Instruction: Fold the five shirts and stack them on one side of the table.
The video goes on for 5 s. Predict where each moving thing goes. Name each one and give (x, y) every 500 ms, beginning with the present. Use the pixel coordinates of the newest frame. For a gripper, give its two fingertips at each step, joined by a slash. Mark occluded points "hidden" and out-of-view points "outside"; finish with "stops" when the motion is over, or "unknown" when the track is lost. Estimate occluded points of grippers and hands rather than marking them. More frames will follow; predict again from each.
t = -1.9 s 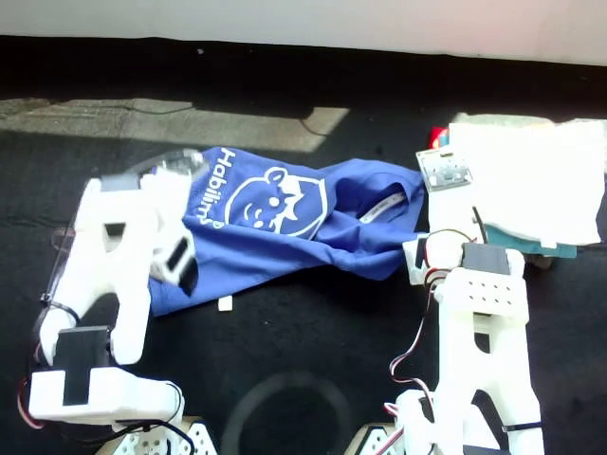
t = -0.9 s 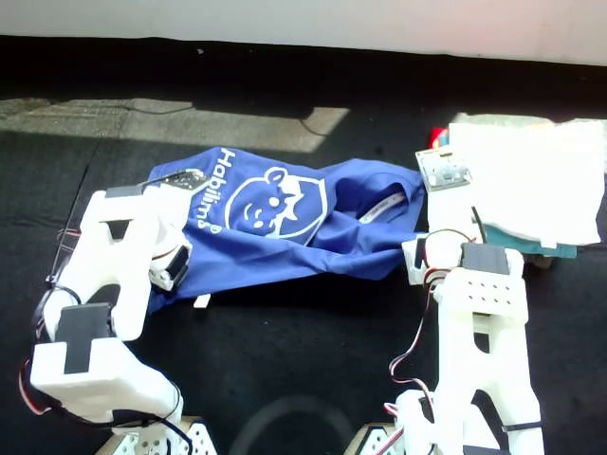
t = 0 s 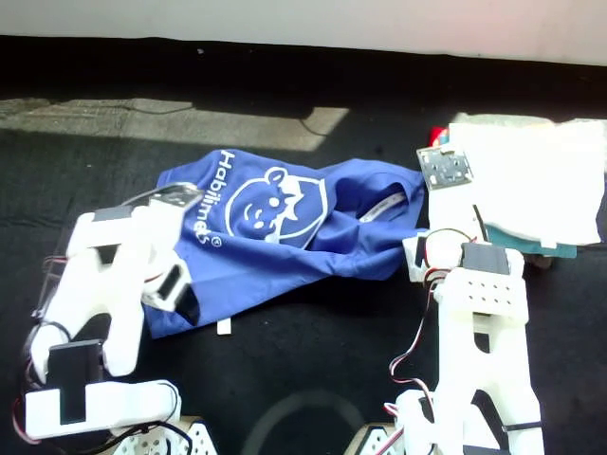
blue printed T-shirt: (271, 232) (273, 228) (276, 224) (282, 219) (290, 215) (297, 211) (313, 245) (325, 287) (312, 303) (287, 252) (275, 240)
left gripper: (161, 311)/(195, 325) (161, 297)/(182, 306) (160, 283)/(170, 287) (133, 254)/(140, 257) (99, 221)/(107, 223) (65, 189)/(73, 190) (37, 195)/(49, 195) (14, 220)/(25, 220) (9, 253)/(11, 254) (49, 191)/(58, 191) (76, 162)/(85, 162)
right gripper: (417, 235)/(427, 233) (419, 234)/(428, 233) (420, 233)/(429, 232) (453, 203)/(466, 201) (495, 166)/(514, 162) (536, 128)/(561, 123) (575, 179)/(589, 175) (604, 247)/(605, 244) (574, 251)/(584, 249) (459, 110)/(483, 106) (412, 108)/(428, 106)

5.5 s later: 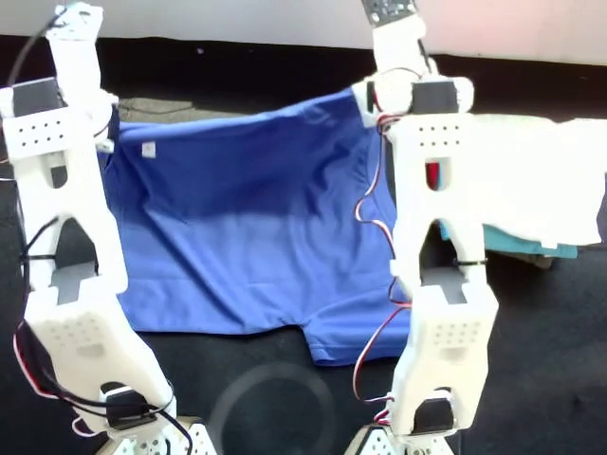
blue printed T-shirt: (263, 227) (265, 241) (267, 251) (273, 258) (272, 266) (270, 269) (270, 271) (268, 271) (269, 271) (269, 270) (268, 266)
left gripper: (103, 134)/(111, 134) (118, 180)/(125, 181) (117, 212)/(124, 214) (108, 254)/(115, 256) (115, 294)/(121, 296) (116, 306)/(123, 308) (116, 311)/(122, 313) (89, 295)/(116, 305) (94, 256)/(122, 261) (104, 226)/(124, 225) (100, 214)/(110, 215)
right gripper: (365, 107)/(374, 105) (359, 144)/(367, 142) (363, 158)/(371, 156) (376, 209)/(384, 207) (381, 293)/(390, 291) (382, 325)/(391, 322) (381, 342)/(392, 337) (384, 339)/(409, 326) (375, 285)/(404, 271) (364, 237)/(390, 225) (365, 215)/(385, 208)

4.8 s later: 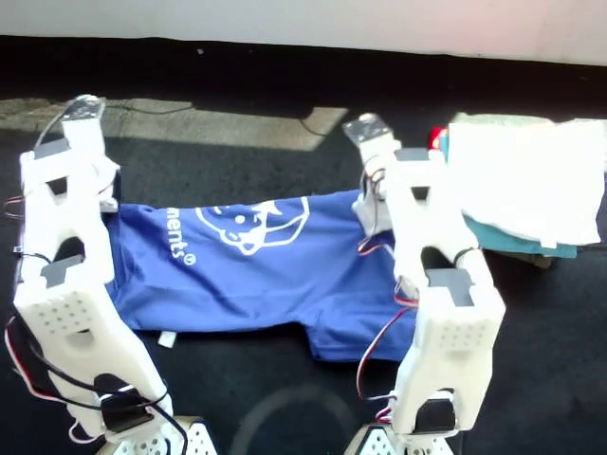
blue printed T-shirt: (268, 267) (268, 264) (266, 262) (264, 259) (263, 258) stops
left gripper: (107, 217)/(117, 218) (89, 209)/(100, 209) (95, 220)/(105, 222) (100, 232)/(110, 234) (103, 245)/(118, 247) (101, 260)/(130, 263) (101, 263)/(132, 266) (91, 241)/(120, 244) (111, 256)/(141, 259) stops
right gripper: (361, 222)/(382, 213) (371, 206)/(390, 199) (370, 204)/(391, 196) (369, 202)/(393, 193) (367, 216)/(392, 206) (363, 255)/(389, 244) (351, 308)/(375, 295) (349, 313)/(371, 300) (351, 290)/(374, 278) (348, 306)/(372, 291) (339, 339)/(362, 322)

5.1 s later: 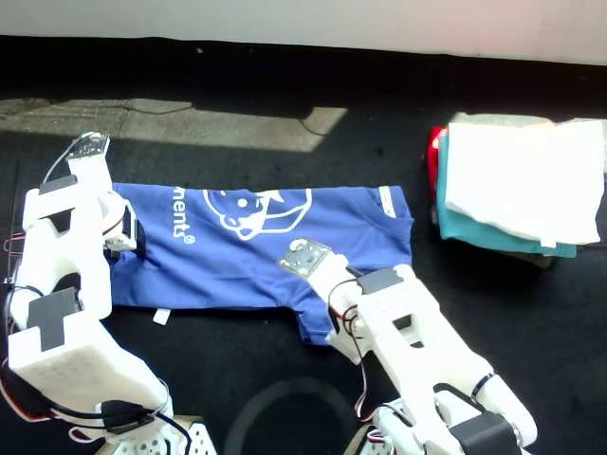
blue printed T-shirt: (263, 254) (263, 254) (263, 254) (263, 255) (263, 255) (263, 255) (263, 255) (263, 255) (263, 255) (259, 249) (253, 241)
right gripper: (337, 345)/(360, 328) (330, 339)/(352, 321) (326, 353)/(346, 334) (336, 352)/(356, 334) (339, 348)/(360, 331) (329, 351)/(351, 331) (322, 351)/(343, 332) (327, 342)/(340, 331) (334, 327)/(342, 322) (330, 282)/(338, 277) (325, 222)/(336, 217)

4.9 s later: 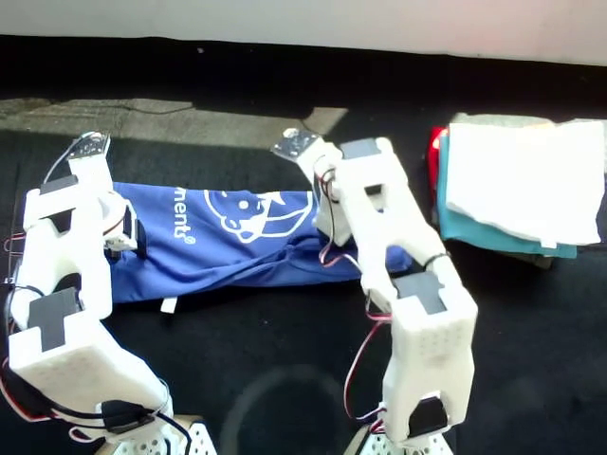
blue printed T-shirt: (253, 241) (253, 241) (253, 241) (253, 243) (253, 244) (253, 244) (250, 243) (162, 250) (182, 246) (233, 240) (249, 238)
left gripper: (114, 258)/(143, 259) (114, 258)/(143, 259) (114, 258)/(143, 259) (114, 258)/(143, 259) (113, 256)/(142, 257) (97, 235)/(133, 230) (102, 237)/(129, 236) (9, 246)/(18, 245) (79, 206)/(87, 206) (230, 207)/(238, 208) (289, 211)/(297, 214)
right gripper: (322, 230)/(330, 226) (338, 191)/(359, 181) (276, 215)/(296, 205) (246, 254)/(263, 244) (241, 236)/(259, 225) (311, 189)/(332, 177) (349, 214)/(371, 204) (351, 239)/(373, 228) (386, 282)/(409, 275) (391, 329)/(413, 323) (392, 338)/(414, 333)

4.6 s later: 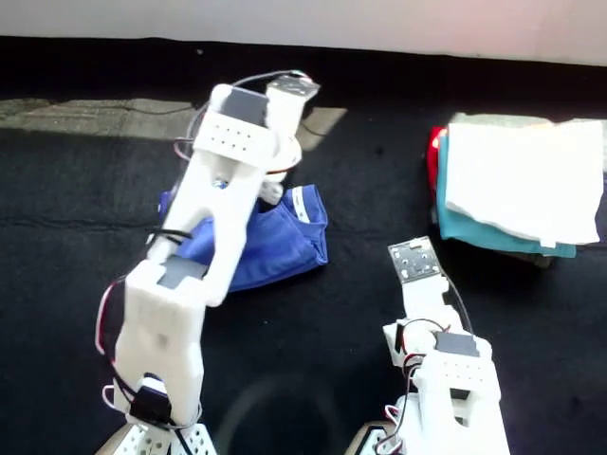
blue printed T-shirt: (243, 239) (250, 238) (250, 238) (249, 238) (249, 238) (249, 238) (249, 238) (249, 238) (250, 240) (255, 244) (257, 245)
left gripper: (261, 207)/(268, 209) (296, 212)/(304, 215) (270, 210)/(281, 212) (238, 216)/(251, 216) (252, 245)/(260, 247) (276, 232)/(285, 235) (261, 244)/(270, 246) (304, 253)/(314, 257) (275, 236)/(285, 239) (312, 263)/(322, 266) (276, 229)/(286, 232)

